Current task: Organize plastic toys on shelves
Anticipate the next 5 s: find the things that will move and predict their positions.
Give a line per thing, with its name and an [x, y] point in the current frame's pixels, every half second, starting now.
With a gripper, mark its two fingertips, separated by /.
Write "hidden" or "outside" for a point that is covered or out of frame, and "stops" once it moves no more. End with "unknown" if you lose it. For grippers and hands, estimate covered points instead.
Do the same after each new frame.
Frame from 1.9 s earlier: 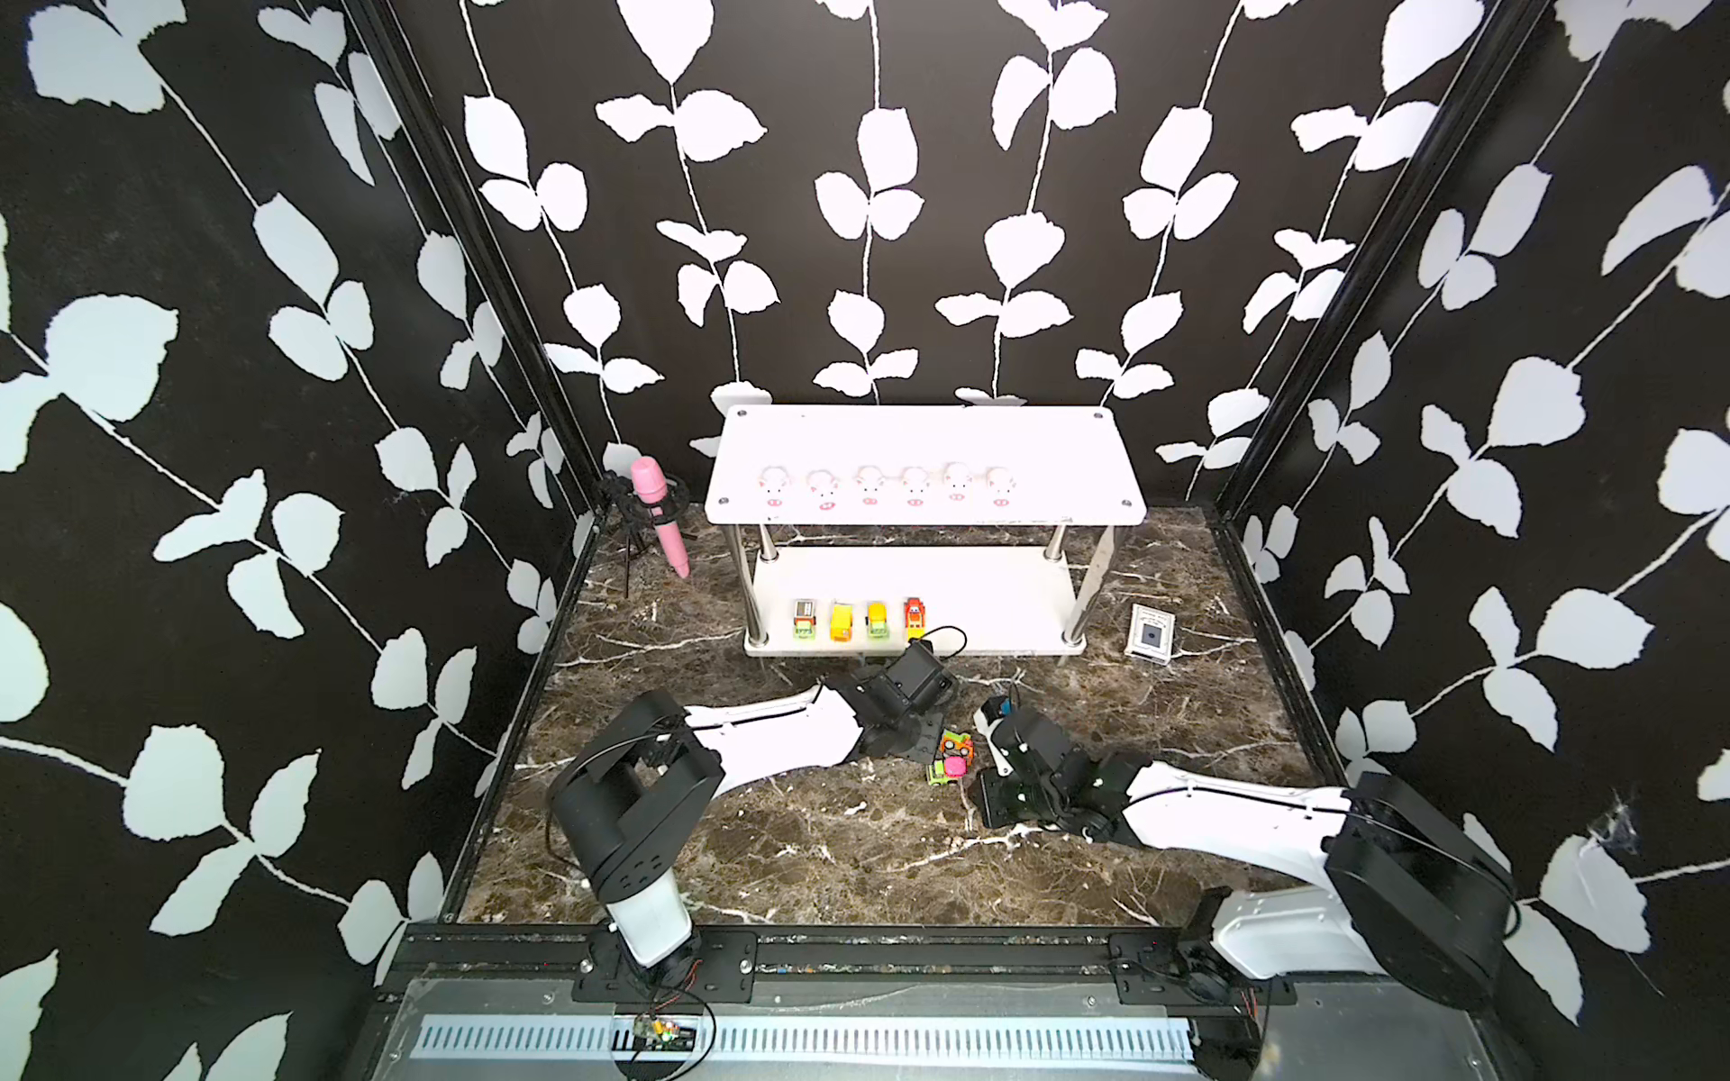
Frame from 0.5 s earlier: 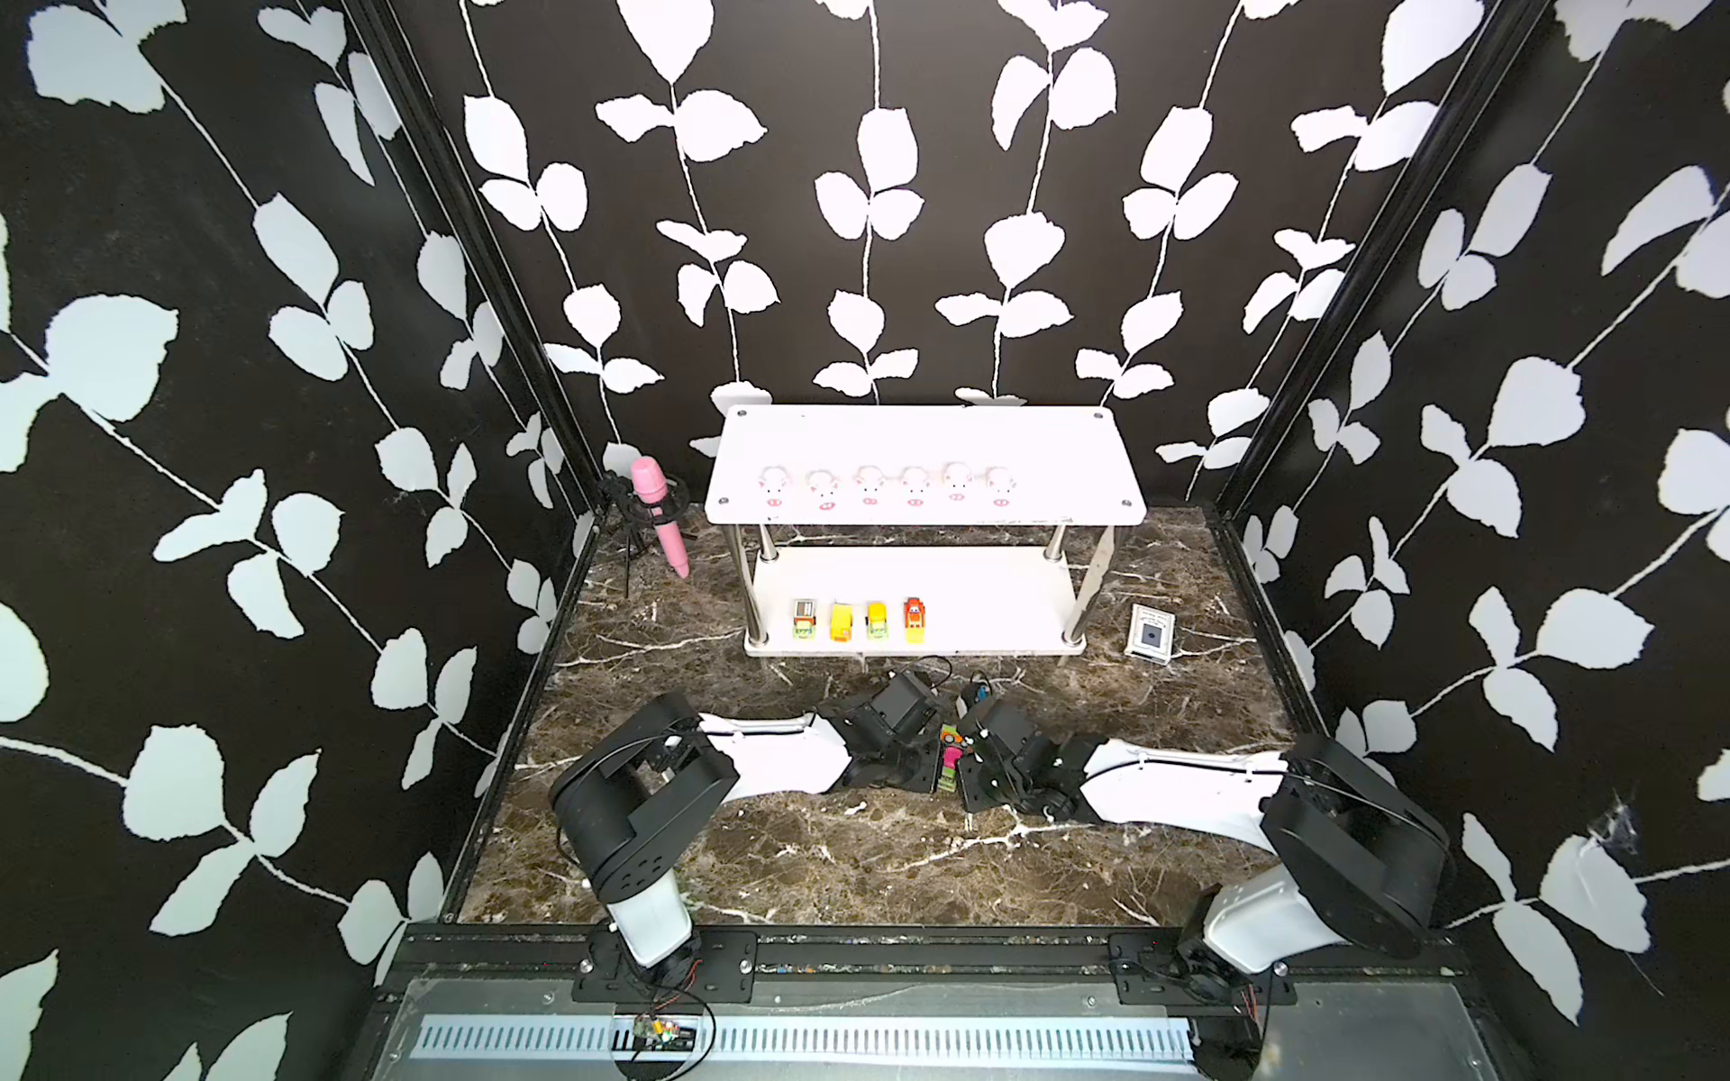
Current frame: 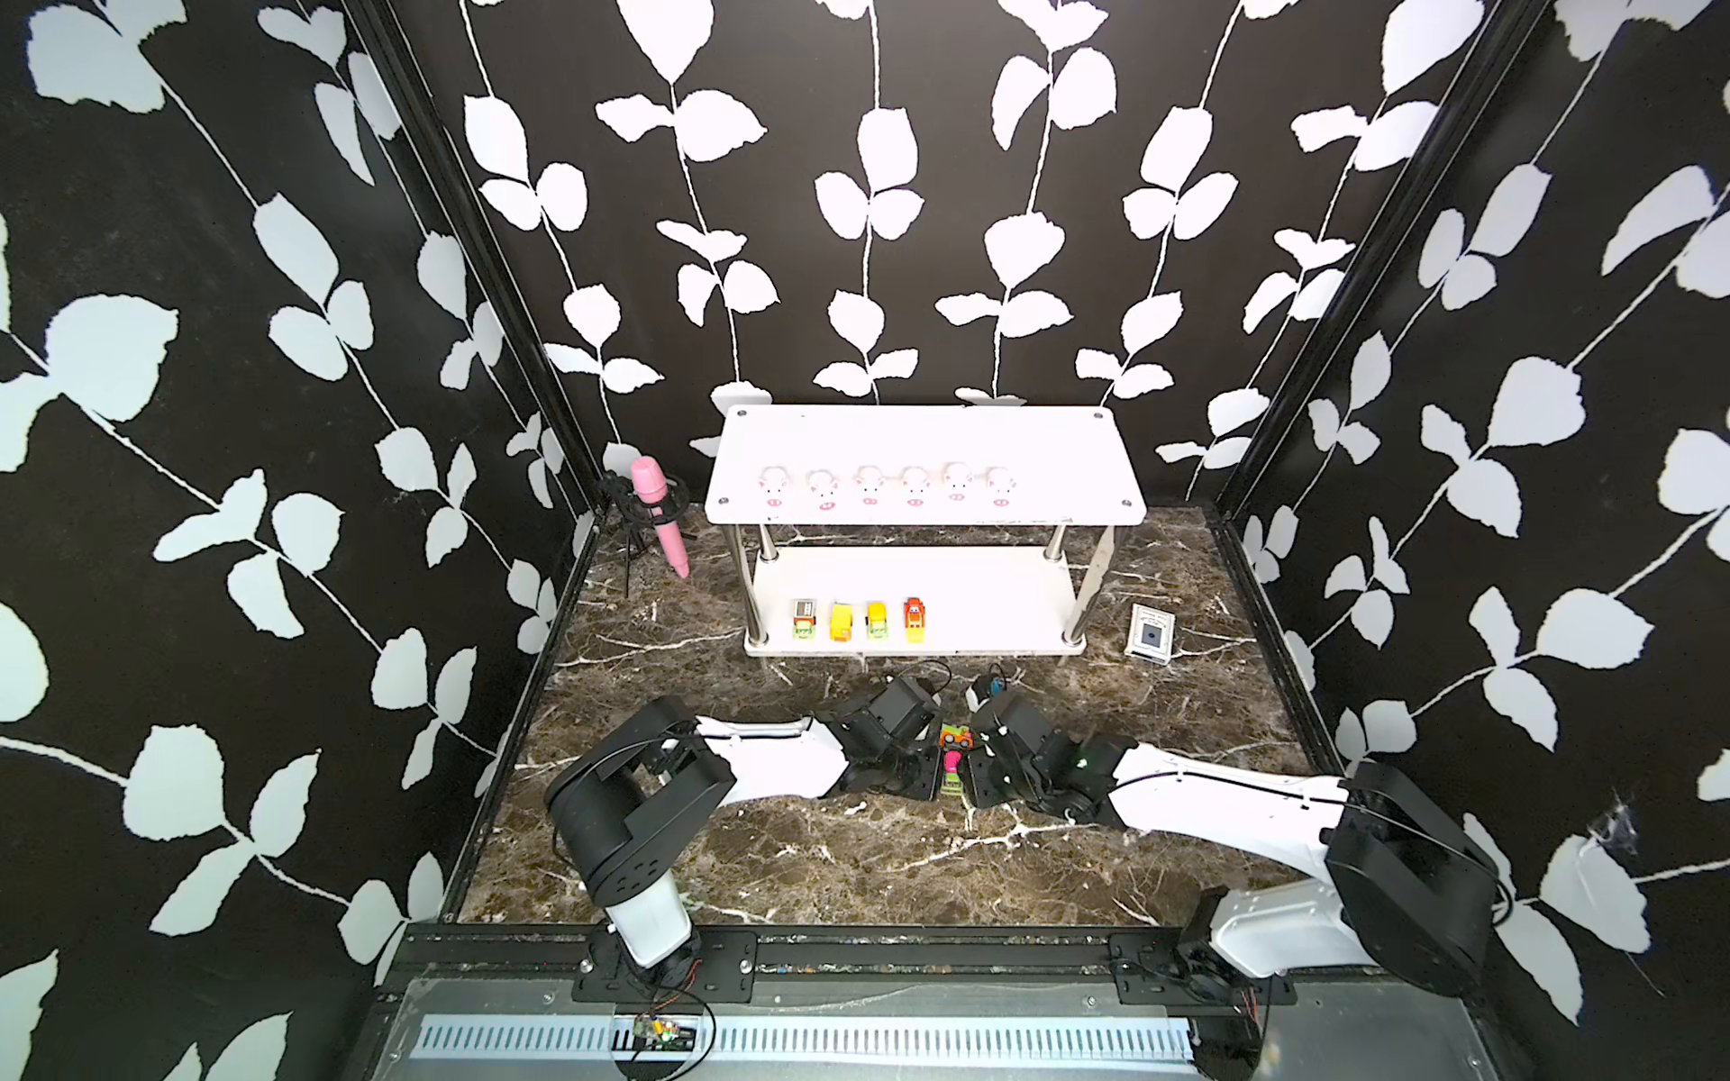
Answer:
pink and green toy truck: [951, 770] [952, 773] hidden hidden hidden hidden [960, 643] hidden hidden hidden hidden
robot's left gripper: [935, 781]/[940, 782] [918, 789]/[923, 790] [876, 782]/[882, 783] [866, 783]/[872, 784] [854, 775]/[862, 776] [823, 768]/[834, 769] stops
robot's right gripper: [958, 769]/[983, 764] [942, 786]/[971, 779] [934, 786]/[960, 779] [938, 784]/[962, 778] [943, 782]/[959, 778] [945, 731]/[961, 729] [944, 653]/[960, 653] [937, 629]/[952, 629] [939, 628]/[955, 628] stops

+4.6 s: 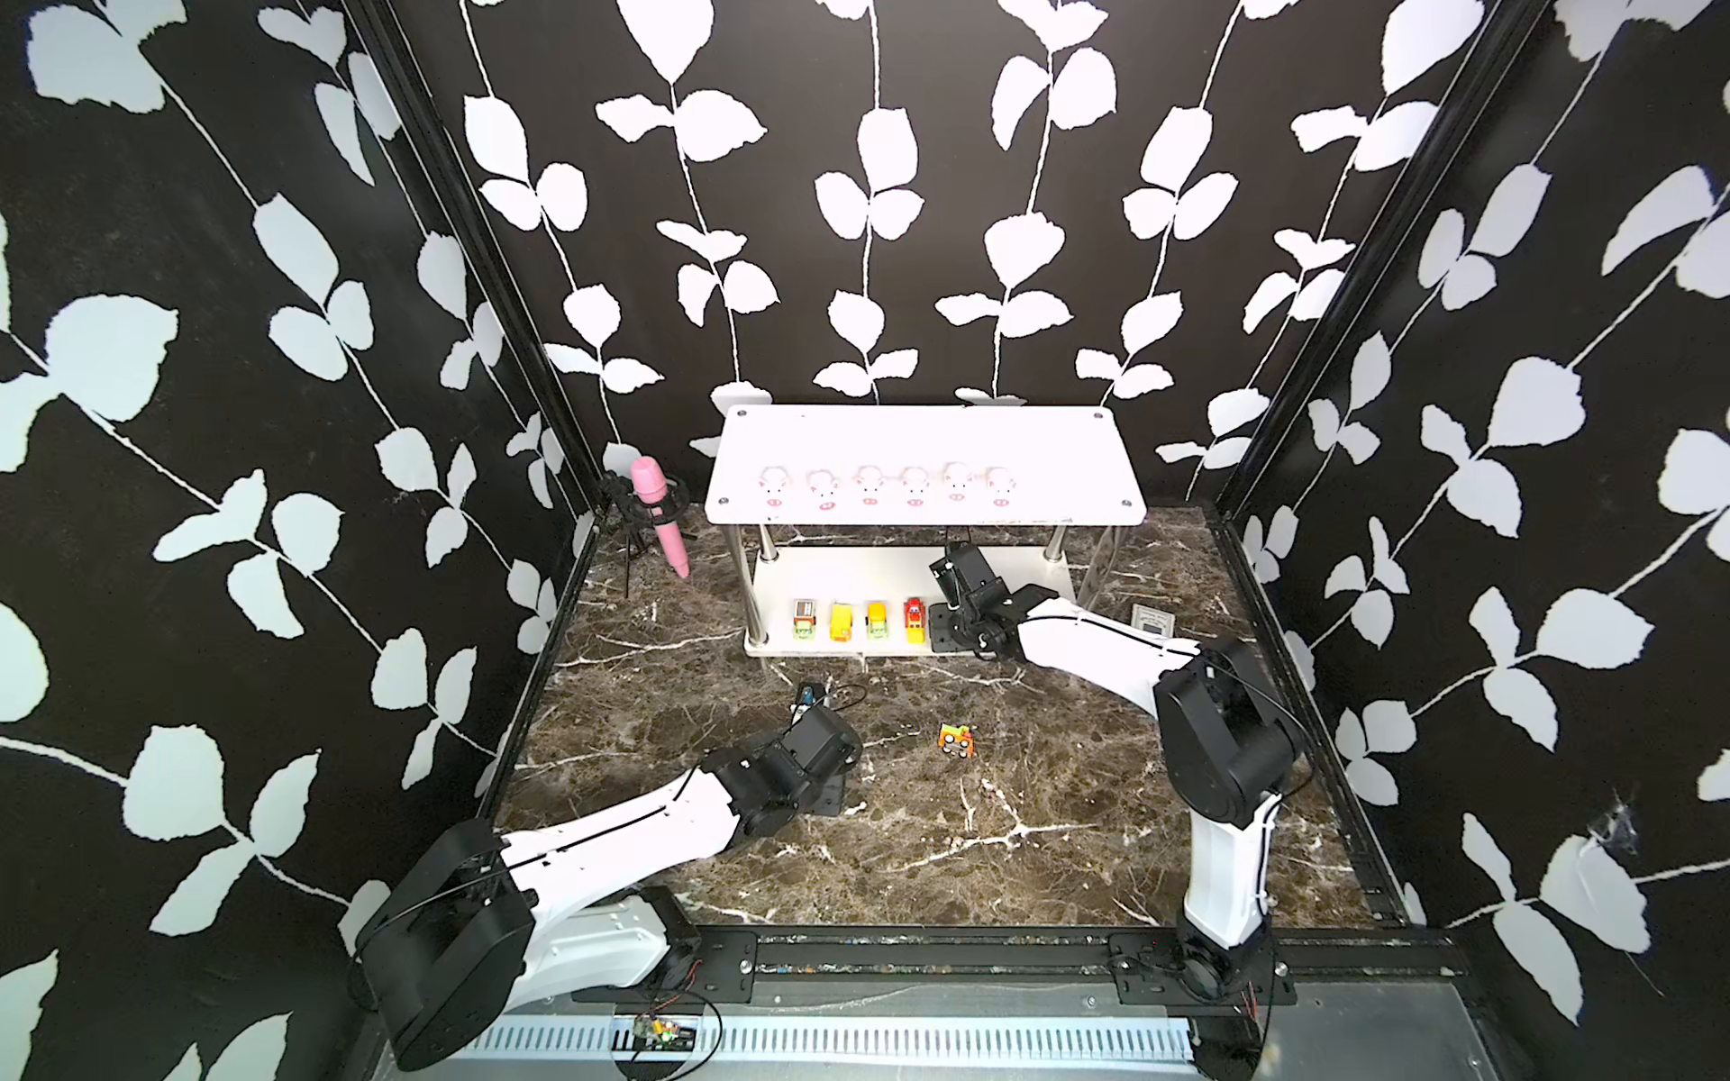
orange and green toy truck: [957, 738] [957, 738] [957, 738] [956, 742] [955, 747] [952, 753] [949, 754] [949, 756] [942, 759] [929, 764] [918, 769]
robot's left gripper: [815, 772]/[825, 773] [814, 772]/[829, 773] [875, 779]/[892, 783] [928, 764]/[940, 767] [932, 758]/[937, 759] [929, 751]/[936, 753] [925, 743]/[943, 748] [937, 753]/[947, 755] [934, 760]/[943, 762] [902, 776]/[912, 778] [866, 774]/[882, 777]
robot's right gripper: [937, 626]/[961, 625] [938, 620]/[969, 619] [959, 664]/[988, 662] [964, 712]/[972, 711] [957, 724]/[964, 723] [961, 745]/[970, 744] [959, 746]/[968, 746] [958, 747]/[968, 746] [961, 750]/[972, 749] [957, 748]/[979, 746] [921, 767]/[949, 756]

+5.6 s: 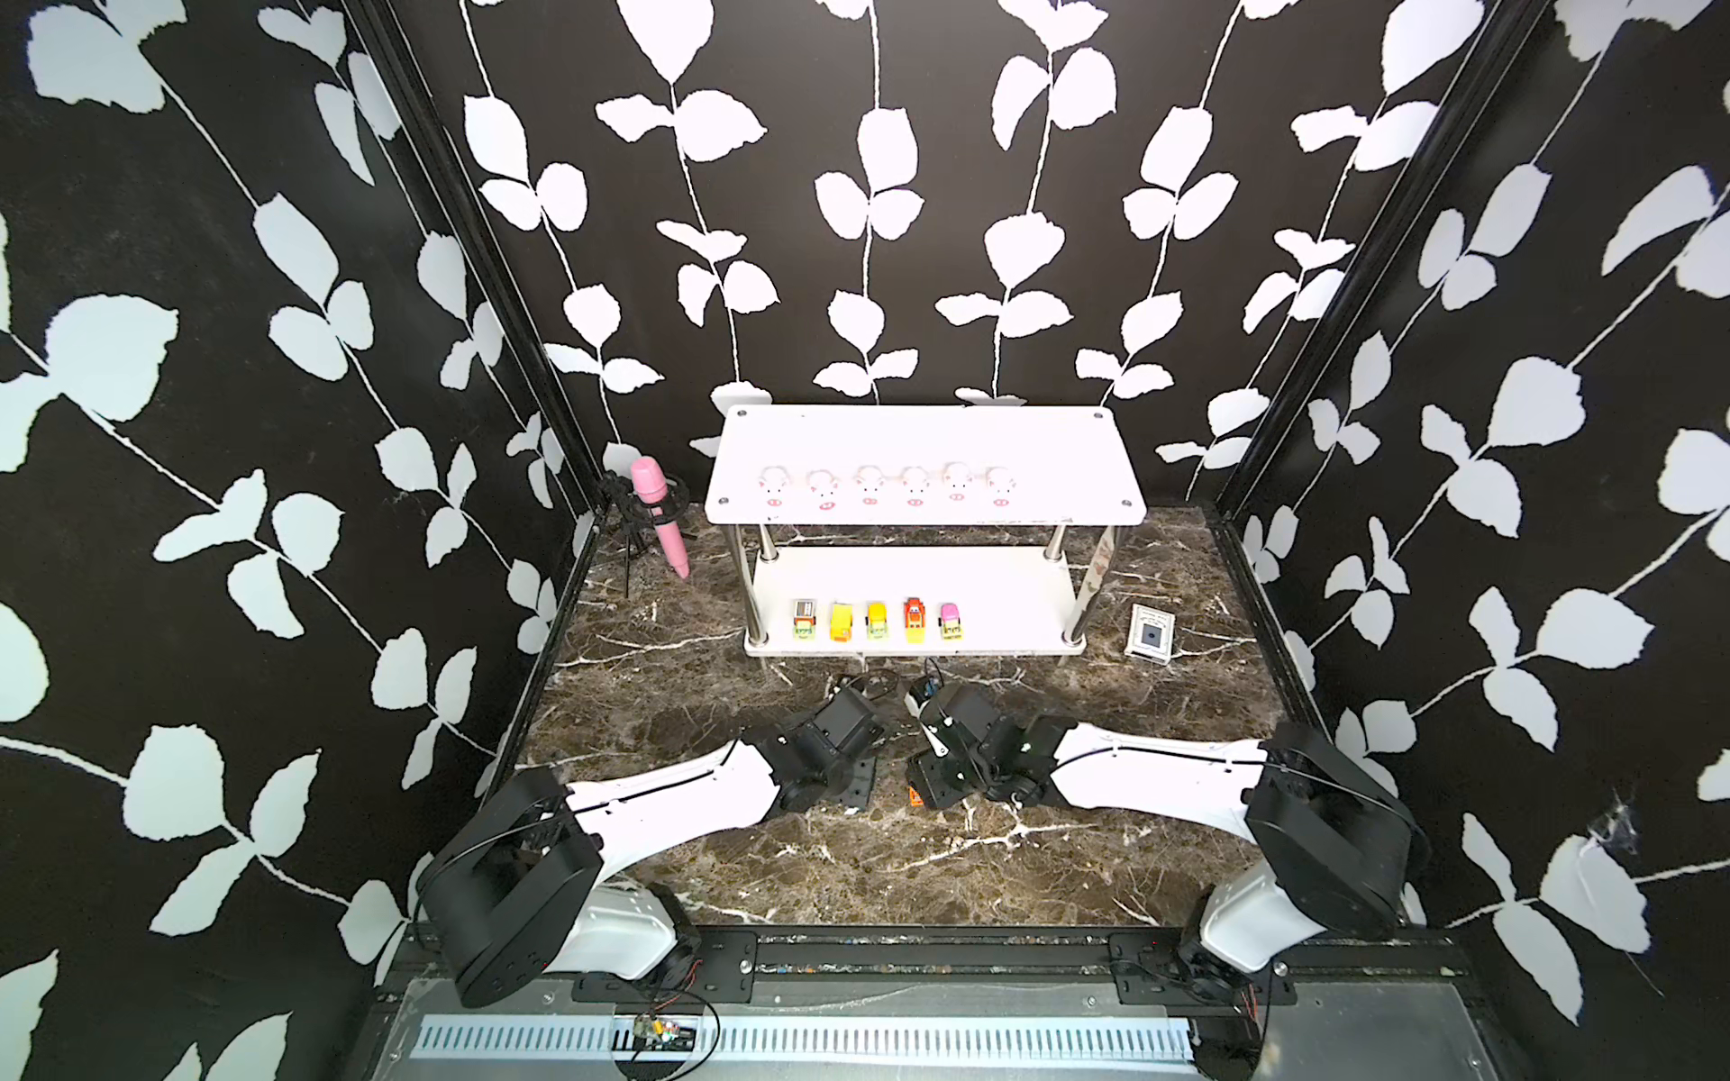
orange and green toy truck: [919, 786] hidden hidden hidden [973, 684] hidden hidden hidden hidden hidden [992, 619]
robot's left gripper: [842, 766]/[861, 770] [830, 765]/[849, 769] [824, 763]/[847, 768] [821, 764]/[843, 769] [821, 764]/[843, 769] [820, 765]/[843, 769] [820, 765]/[843, 770] [823, 766]/[845, 771] [824, 766]/[846, 770] [800, 745]/[835, 750] [723, 697]/[793, 698]
robot's right gripper: [908, 779]/[939, 763] [898, 791]/[932, 778] [902, 801]/[929, 791] [912, 790]/[929, 785] [943, 711]/[959, 710] [973, 650]/[989, 650] [984, 634]/[1000, 633] [981, 626]/[997, 624] [975, 625]/[1003, 624] [984, 629]/[1020, 626] [1022, 656]/[1069, 652]

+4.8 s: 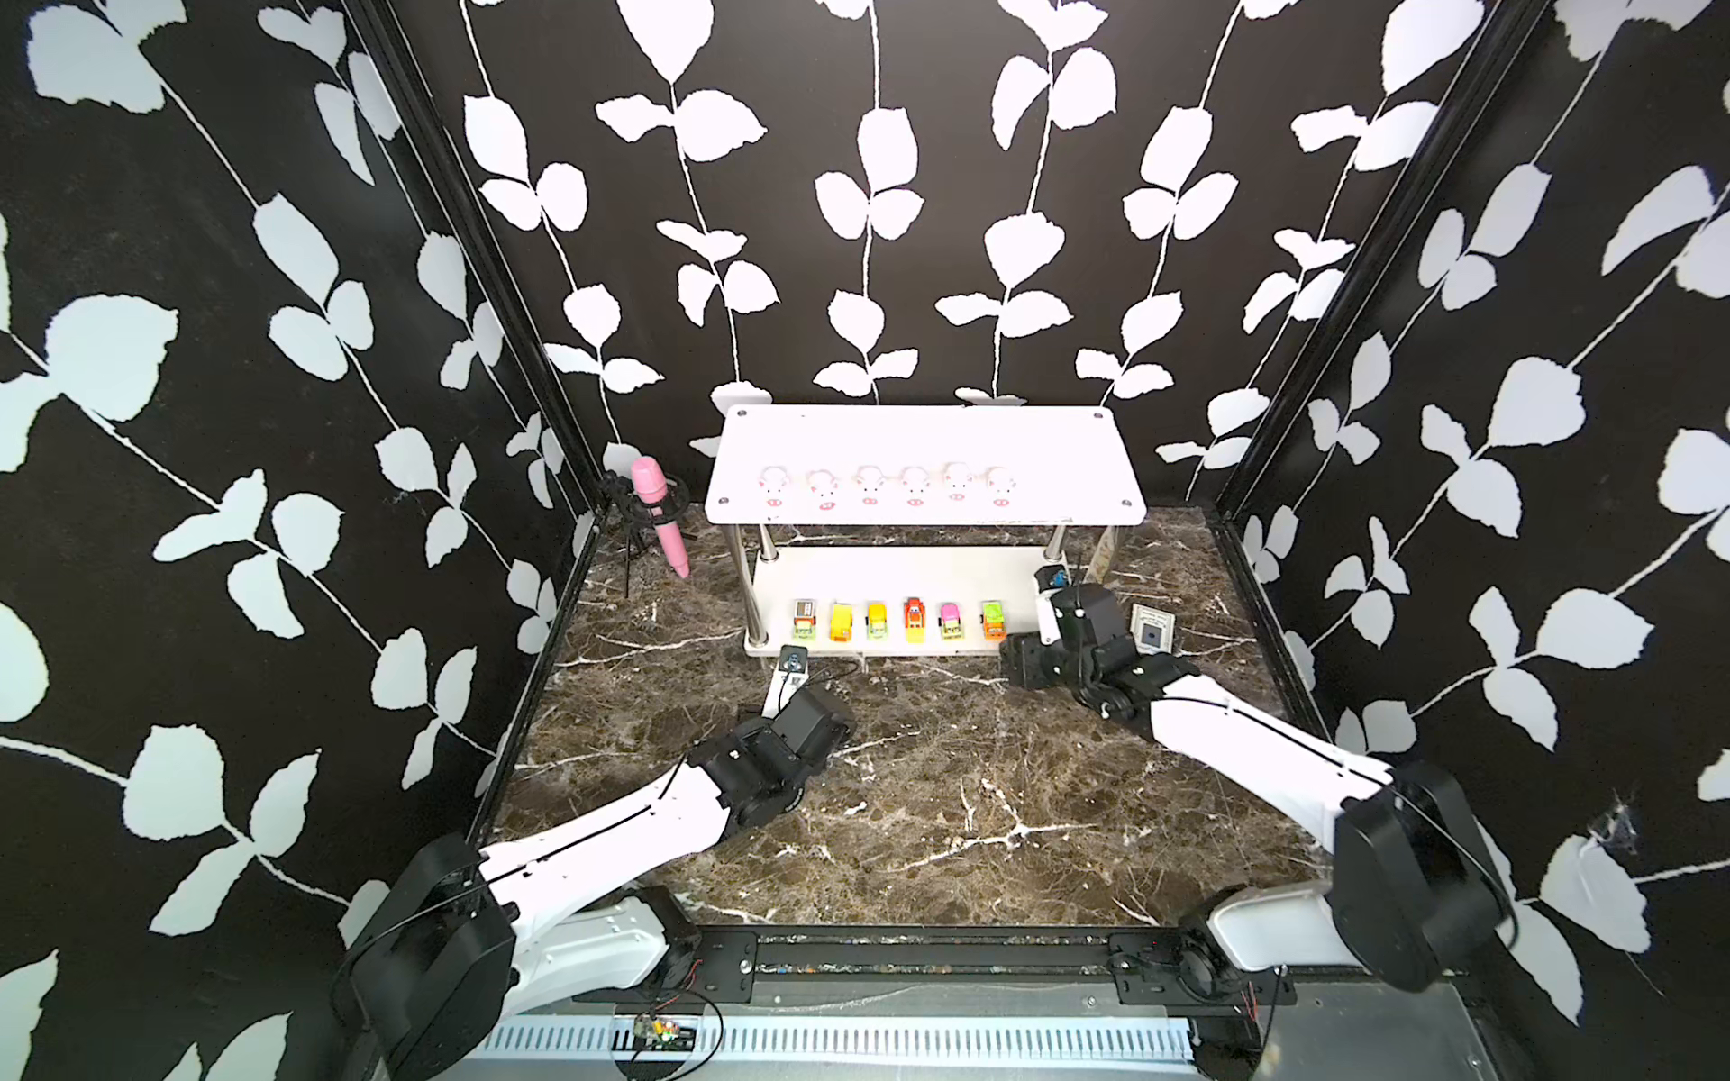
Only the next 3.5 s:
robot's left gripper: [763, 712]/[811, 717] [677, 694]/[749, 685] [640, 680]/[713, 664] [628, 669]/[697, 659] [650, 655]/[717, 656] [670, 641]/[735, 648] stops
robot's right gripper: [1001, 646]/[1042, 641] [1063, 659]/[1128, 662] [1124, 659]/[1198, 674] [1155, 653]/[1228, 670] [1154, 667]/[1224, 685] [1139, 646]/[1207, 657] [1124, 650]/[1189, 657] [1127, 650]/[1192, 658]

